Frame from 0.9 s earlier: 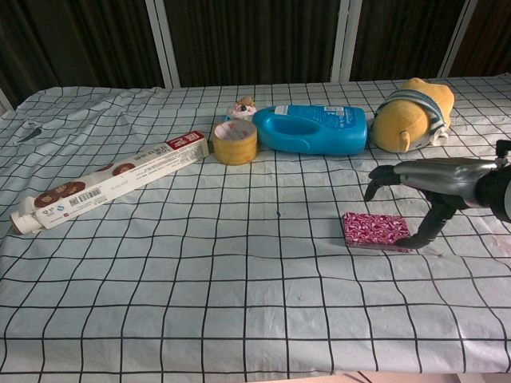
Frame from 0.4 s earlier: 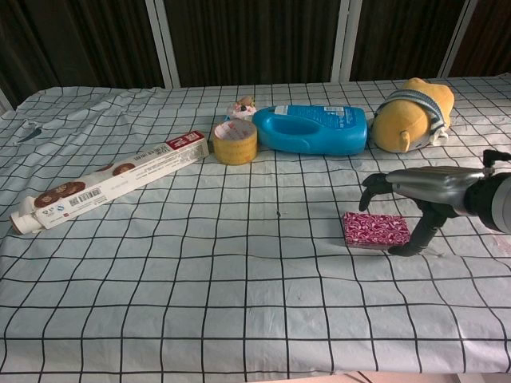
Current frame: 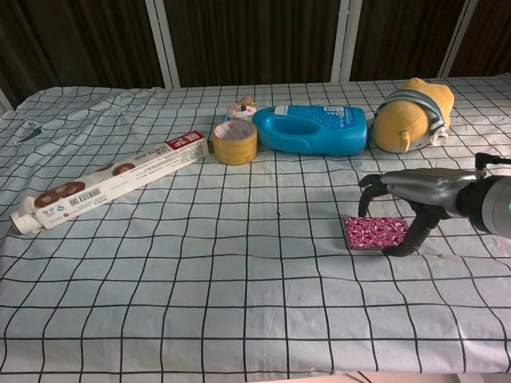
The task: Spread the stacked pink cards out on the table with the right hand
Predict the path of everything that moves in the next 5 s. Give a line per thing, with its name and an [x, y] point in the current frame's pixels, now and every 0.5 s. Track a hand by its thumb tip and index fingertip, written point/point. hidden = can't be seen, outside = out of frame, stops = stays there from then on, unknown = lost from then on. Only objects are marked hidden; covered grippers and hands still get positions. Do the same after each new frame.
pink patterned cards: [377, 231] [380, 227] [413, 187] [419, 197] stops
pink patterned cards: [379, 235] [380, 234] [380, 234] [380, 234] [380, 234] [380, 234] [381, 234] [380, 227] [376, 191] [350, 193] [343, 195]
five-fingered robot hand: [384, 251]/[362, 216] [387, 244]/[368, 211] [415, 203]/[400, 172] [426, 209]/[401, 166] [408, 233]/[378, 190] [392, 250]/[365, 212] [390, 252]/[367, 217] [389, 245]/[369, 211] [382, 208]/[368, 177] [355, 208]/[342, 174] [363, 207]/[342, 152]

